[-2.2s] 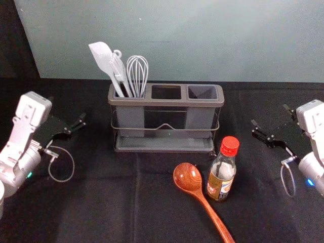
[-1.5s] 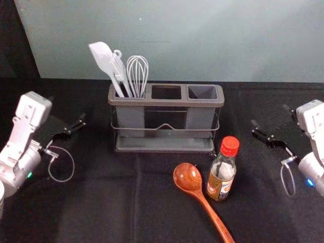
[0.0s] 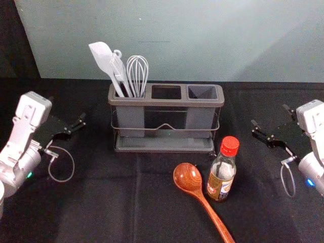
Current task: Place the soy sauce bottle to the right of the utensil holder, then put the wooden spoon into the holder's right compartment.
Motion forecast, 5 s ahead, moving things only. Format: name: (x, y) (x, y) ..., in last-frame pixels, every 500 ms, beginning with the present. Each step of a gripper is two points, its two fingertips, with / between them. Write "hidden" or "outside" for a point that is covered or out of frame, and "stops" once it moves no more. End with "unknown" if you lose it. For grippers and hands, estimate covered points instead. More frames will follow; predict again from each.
soy sauce bottle with red cap: (222, 172) (222, 172) (222, 172) (222, 172) (222, 172) (222, 172) (222, 172) (223, 171) (229, 167) (250, 155) (254, 145)
robot's right gripper: (253, 124)/(283, 109) (259, 133)/(289, 116) (260, 142)/(291, 122) (236, 140)/(265, 117) (210, 156)/(236, 132) (208, 160)/(234, 136) (210, 158)/(236, 135) (214, 152)/(229, 138) (222, 146)/(232, 137) (250, 133)/(261, 124) (252, 124)/(264, 117)

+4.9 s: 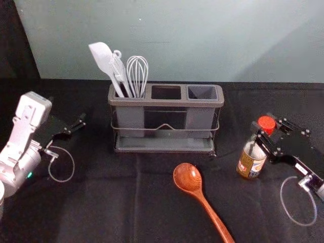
soy sauce bottle with red cap: (255, 149) (250, 129) (237, 119) (235, 120) (232, 120) stops
robot's right gripper: (253, 126)/(265, 119) (248, 105)/(259, 99) (239, 93)/(249, 89) (234, 94)/(244, 90) (233, 90)/(255, 82) (237, 80)/(266, 68) (213, 100)/(241, 81) (191, 138)/(217, 114) (182, 161)/(205, 138) stops

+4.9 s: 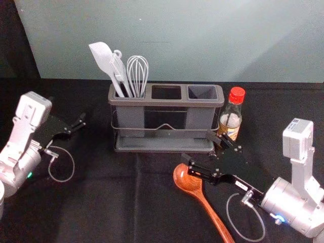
wooden spoon: (201, 197) (201, 197) (201, 197) (201, 197) (201, 197) (201, 197) (201, 197) (201, 197) (203, 189) (207, 174) (211, 159)
robot's right gripper: (182, 159)/(206, 136) (184, 193)/(208, 171) (190, 192)/(215, 174) (180, 183)/(207, 167) (178, 178)/(204, 162) (175, 175)/(202, 159) (172, 179)/(197, 161) (171, 183)/(196, 164) (171, 185)/(196, 167) (175, 181)/(196, 166) (180, 152)/(203, 136)

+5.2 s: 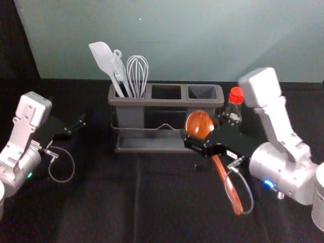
wooden spoon: (212, 153) (232, 106) (252, 80) (253, 79) (248, 71) (234, 51) (219, 38) (208, 41) (201, 51) (198, 69) (197, 84)
robot's right gripper: (183, 133)/(207, 116) (209, 78)/(243, 62) (236, 53)/(279, 41) (236, 53)/(279, 42) (230, 46)/(269, 30) (215, 28)/(248, 8) (196, 16)/outside (183, 14)/outside (178, 27)/(205, 10) (177, 54)/(201, 36) (179, 66)/(203, 49)

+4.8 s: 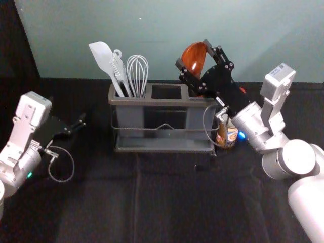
wooden spoon: (198, 82) (196, 88) (195, 91) stops
robot's right gripper: (178, 63)/(202, 46) (180, 66)/(208, 47) (186, 51)/(218, 33) (245, 27)/(287, 18) (271, 50)/(312, 45) (255, 98)/(288, 89) (250, 110)/(278, 93) (254, 109)/(283, 92) stops

